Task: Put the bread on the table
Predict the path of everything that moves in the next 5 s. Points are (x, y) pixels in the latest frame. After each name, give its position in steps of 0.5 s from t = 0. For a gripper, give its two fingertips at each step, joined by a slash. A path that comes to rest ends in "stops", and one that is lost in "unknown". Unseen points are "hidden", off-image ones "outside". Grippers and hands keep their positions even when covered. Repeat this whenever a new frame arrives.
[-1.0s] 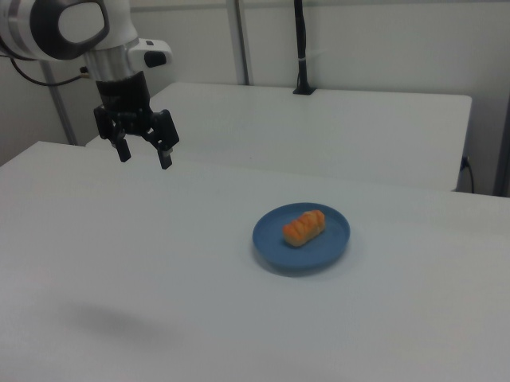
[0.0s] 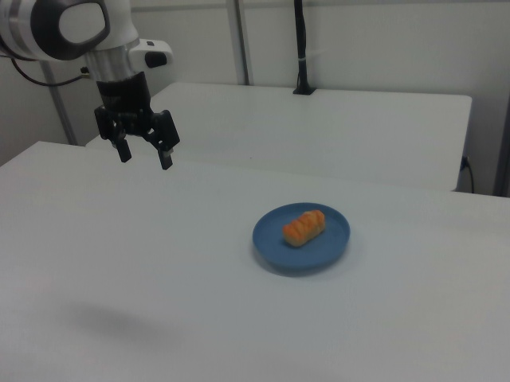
golden bread roll: (304, 228) (304, 228) (304, 228) (304, 228) (304, 228) (304, 228) (304, 228) (303, 222) (300, 207) (296, 192) (274, 181)
gripper: (168, 168)/(131, 162) (171, 170)/(136, 162) (200, 179)/(167, 168) (280, 193)/(249, 180) (318, 209)/(290, 194) (321, 226)/(296, 208) (323, 234)/(298, 216) (316, 233)/(299, 219) (312, 226)/(307, 222) (312, 209)/(309, 207) (289, 179)/(286, 177)

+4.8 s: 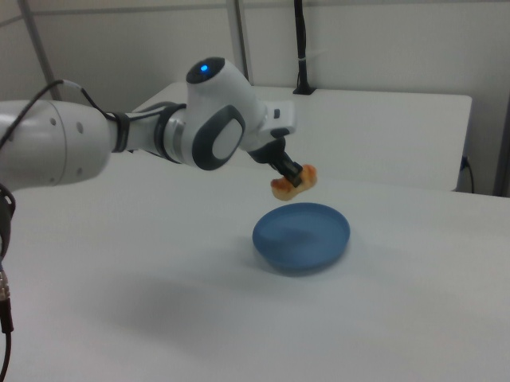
golden bread roll: (294, 182) (234, 180) (175, 178) (115, 175) (76, 199) (38, 225) (16, 242) (4, 254) (1, 260) stops
gripper: (302, 186)/(299, 184) (267, 176)/(263, 174) (196, 168)/(192, 167) (121, 175)/(117, 174) (87, 192)/(83, 191) (42, 225)/(38, 224) (17, 245)/(14, 244) (3, 255)/outside outside outside (25, 232)/outside

